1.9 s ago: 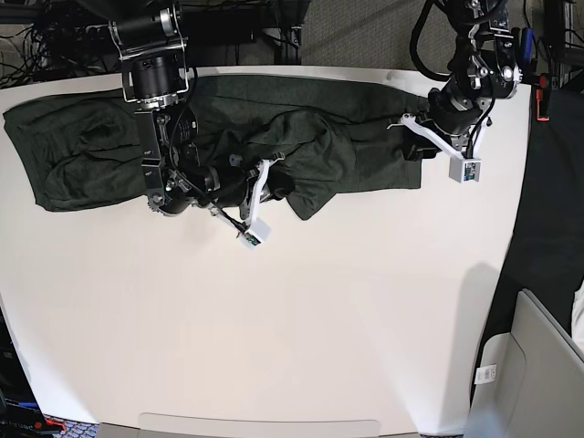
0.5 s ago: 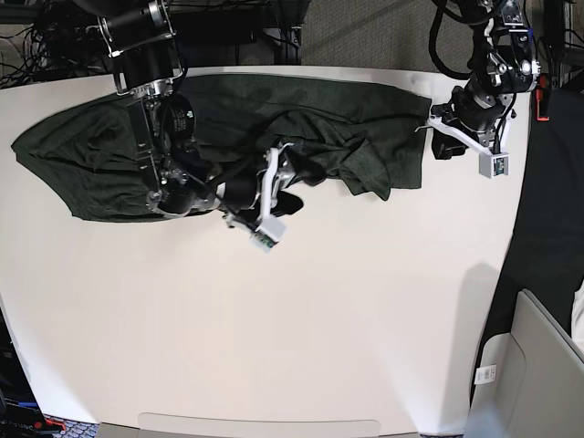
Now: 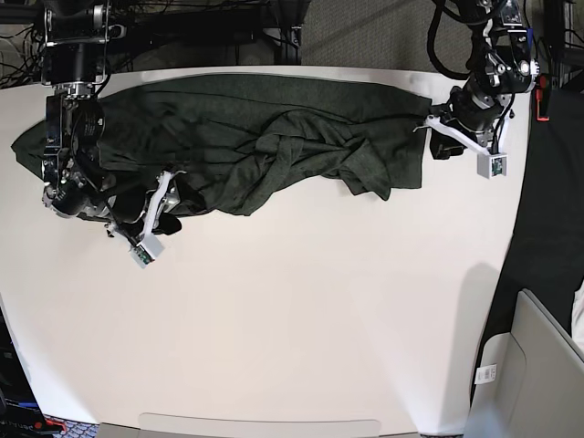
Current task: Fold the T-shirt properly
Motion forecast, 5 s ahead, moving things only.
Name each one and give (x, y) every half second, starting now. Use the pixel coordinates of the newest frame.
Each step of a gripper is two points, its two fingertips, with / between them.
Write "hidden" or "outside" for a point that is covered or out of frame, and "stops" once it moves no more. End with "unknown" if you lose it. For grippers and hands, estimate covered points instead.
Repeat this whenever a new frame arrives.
dark green T-shirt: (217, 144) (217, 144) (217, 146) (222, 145) (233, 141) (233, 138) (233, 138) (233, 138) (233, 138) (231, 138) (264, 143)
robot's left gripper: (445, 151)/(434, 153) (445, 151)/(434, 153) (445, 151)/(434, 152) (447, 151)/(435, 153) (446, 152)/(434, 154) (446, 151)/(434, 153) (438, 142)/(419, 145) (432, 136)/(408, 140) (430, 142)/(407, 148) (401, 144)/(378, 147) (399, 144)/(395, 145)
robot's right gripper: (205, 200)/(184, 218) (165, 207)/(143, 224) (155, 197)/(138, 209) (100, 189)/(98, 190) (60, 164)/(58, 164) (40, 146)/(23, 150) (114, 152)/(96, 159) (138, 146)/(120, 154) (139, 137)/(121, 145) stops

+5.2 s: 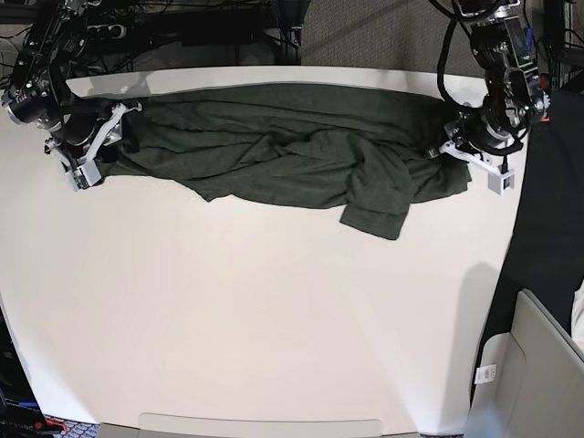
dark green T-shirt: (287, 147) (279, 149) (249, 148) (227, 147) stops
robot's left gripper: (443, 156)/(440, 157) (432, 185)/(429, 186) (308, 169)/(305, 169) (243, 156)/(240, 155) (257, 167)/(242, 163) (354, 175)/(337, 169) (336, 145)/(321, 139) (317, 137)/(314, 136) (325, 142)/(323, 141) stops
robot's right gripper: (137, 142)/(118, 150) (138, 151)/(120, 159) (142, 146)/(124, 153) (142, 147)/(124, 154) (142, 148)/(125, 156) (126, 149)/(108, 155) (66, 161)/(48, 166) (53, 147)/(36, 149) (73, 145)/(57, 148) (103, 158)/(88, 161) (113, 143)/(98, 147)

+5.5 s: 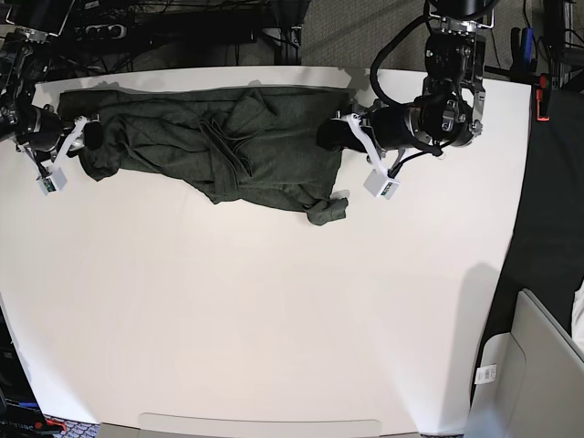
dark green T-shirt: (225, 145) (229, 146) (233, 149) (240, 153) (246, 157) (264, 157) (269, 153) (275, 152) stops
robot's left gripper: (323, 140)/(321, 140) (322, 133)/(320, 132) (322, 128)/(320, 127) stops
robot's right gripper: (102, 133)/(86, 138) (134, 144)/(132, 144) (94, 153)/(92, 154) (104, 191)/(103, 191) (225, 209)/(224, 209) (281, 203)/(279, 204) (298, 194)/(296, 194) (323, 162)/(321, 164) (330, 178)/(318, 188) (197, 190)/(183, 197) (240, 157)/(226, 167)

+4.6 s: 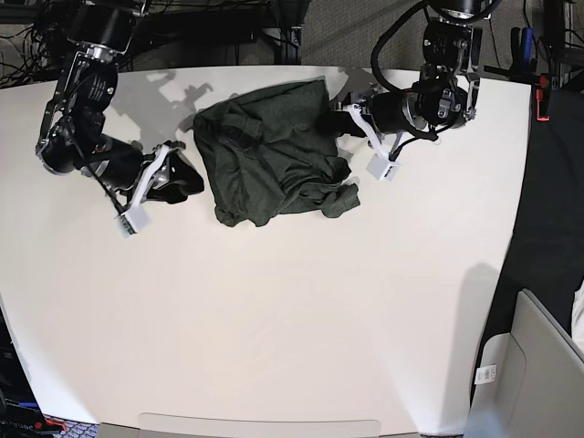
dark green T-shirt: (274, 152) (276, 152) (279, 152) (280, 151) (278, 151) (278, 151) (279, 151) (285, 151) (295, 151) stops
robot's left gripper: (324, 126)/(323, 125) (325, 126)/(323, 125) (325, 126)/(323, 125) (326, 122)/(324, 122) (326, 123)/(324, 122) (326, 123)/(324, 122) (326, 123)/(324, 122) (326, 122)/(324, 122) (326, 122)/(324, 122) (326, 122)/(324, 122) (364, 132)/(360, 132)
robot's right gripper: (198, 182)/(184, 190) (245, 154)/(231, 164) (278, 142)/(275, 145) (330, 124)/(328, 128) (297, 152)/(285, 170) (263, 171)/(249, 187) (274, 159)/(251, 183) (285, 162)/(281, 166) (321, 138)/(318, 143) (316, 123)/(312, 134) (322, 106)/(315, 131)

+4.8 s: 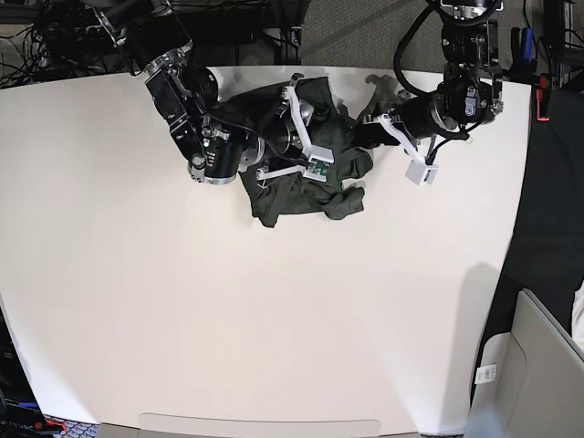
robot's left gripper: (359, 140)/(355, 140) (367, 135)/(363, 135) (387, 143)/(383, 143) (341, 152)/(337, 151) (299, 168)/(295, 166) (320, 152)/(316, 151) (335, 91)/(331, 90) (338, 106)/(334, 104) (288, 100)/(285, 98) (303, 94)/(300, 93) (318, 114)/(315, 113)
robot's right gripper: (318, 107)/(309, 131) (327, 121)/(319, 146) (272, 213)/(256, 231) (269, 212)/(258, 222) (263, 204)/(257, 210) (264, 204)/(257, 210) (263, 204)/(256, 210) (272, 224)/(265, 230) (294, 234)/(287, 241) (292, 204)/(286, 211) (256, 205)/(250, 212)

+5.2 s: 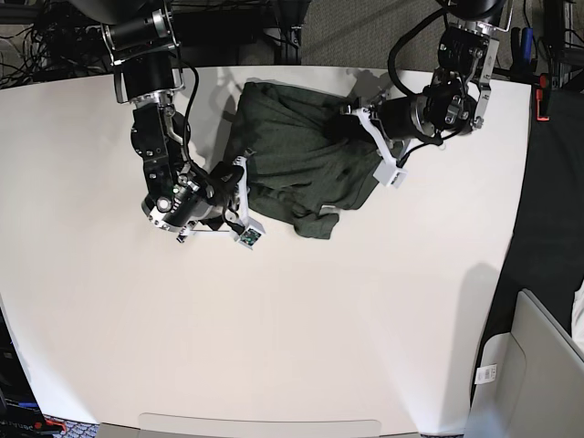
dark green T-shirt: (306, 153) (303, 177) (302, 181) (296, 185) (287, 192) (278, 200) (270, 204) (240, 217) (187, 234) (162, 240) (162, 240)
robot's left gripper: (333, 130)/(330, 129) (353, 192)/(350, 191) (370, 186)/(366, 185) (362, 131)/(358, 129) (318, 151)/(315, 150) (327, 181)/(324, 180) (407, 164)/(403, 163) (408, 160)/(404, 159) (407, 156)/(403, 155) (407, 153)/(403, 152) (401, 152)/(396, 151)
robot's right gripper: (242, 190)/(236, 197) (223, 159)/(217, 167) (208, 172)/(201, 179) (257, 169)/(250, 176) (260, 152)/(253, 159) (283, 160)/(276, 167) (326, 167)/(321, 174) (303, 187)/(297, 194) (239, 218)/(232, 223) (224, 229)/(217, 234) (175, 191)/(168, 196)

